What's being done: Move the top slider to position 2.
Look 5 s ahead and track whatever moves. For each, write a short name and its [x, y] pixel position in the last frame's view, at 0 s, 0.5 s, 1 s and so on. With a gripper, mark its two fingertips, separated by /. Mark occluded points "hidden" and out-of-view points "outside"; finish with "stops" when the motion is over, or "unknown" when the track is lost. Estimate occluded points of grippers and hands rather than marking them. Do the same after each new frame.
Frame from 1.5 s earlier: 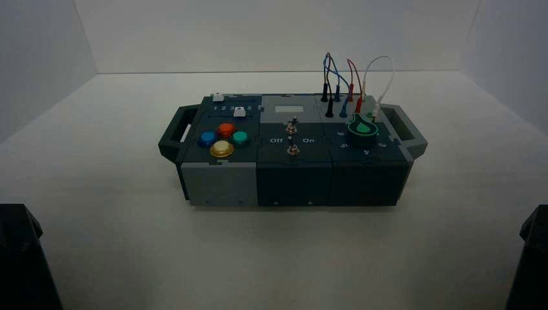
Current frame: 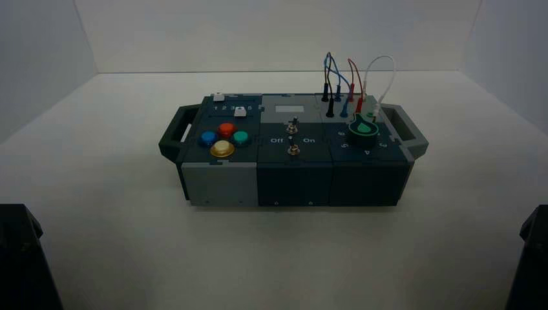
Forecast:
robot's left gripper: outside outside [163, 37]/[163, 37] [182, 56]/[182, 56] [191, 68]/[191, 68] [194, 80]/[194, 80] [202, 83]/[202, 83] [203, 84]/[203, 84] [203, 85]/[203, 85] [206, 84]/[206, 84] [210, 91]/[210, 91]
robot's right gripper: outside outside outside outside outside outside outside [322, 21]/[322, 21] [310, 30]/[310, 30] [305, 33]/[305, 33] [305, 34]/[305, 33]

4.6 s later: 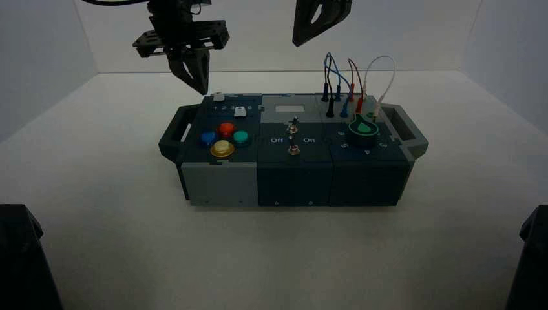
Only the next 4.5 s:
robot's left gripper: [206, 86]/[206, 86] [211, 91]/[211, 91] [215, 87]/[215, 87] [218, 89]/[218, 89] [219, 89]/[219, 89] [221, 88]/[221, 88] [221, 89]/[221, 89] [222, 90]/[222, 90] [223, 77]/[223, 77] [228, 73]/[228, 73]

